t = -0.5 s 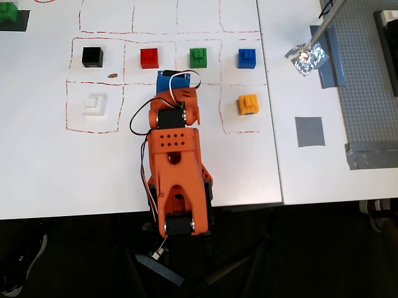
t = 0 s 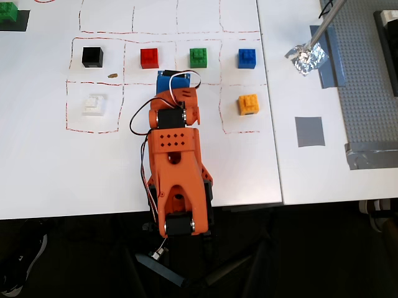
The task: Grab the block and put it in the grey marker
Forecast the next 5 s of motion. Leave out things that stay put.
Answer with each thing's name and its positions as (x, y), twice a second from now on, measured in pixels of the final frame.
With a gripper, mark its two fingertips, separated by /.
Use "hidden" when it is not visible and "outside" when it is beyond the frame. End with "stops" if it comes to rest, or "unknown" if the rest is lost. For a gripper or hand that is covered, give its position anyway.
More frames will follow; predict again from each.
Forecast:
gripper: (174, 82)/(174, 82) (174, 82)/(174, 82) (174, 82)/(174, 82) (173, 84)/(173, 84) (171, 79)/(171, 79) (195, 75)/(195, 75) (226, 101)/(236, 97) (229, 98)/(269, 90) (228, 103)/(264, 98) (229, 109)/(259, 105) (235, 108)/(250, 105)

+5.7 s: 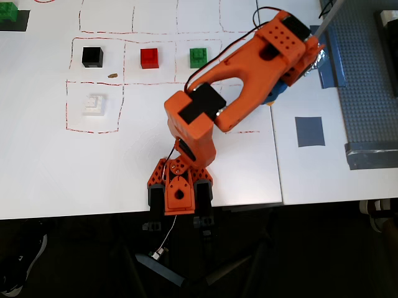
orange block: (269, 96) hidden hidden hidden hidden (315, 135) stops
gripper: (258, 103)/(264, 89) (291, 123)/(291, 106) (297, 140)/(296, 124) (308, 147)/(307, 131) (310, 148)/(309, 117) (302, 132)/(302, 91) (253, 108)/(253, 103) (209, 77)/(209, 77) (180, 61)/(180, 61) (174, 89)/(174, 89) (174, 85)/(174, 85)

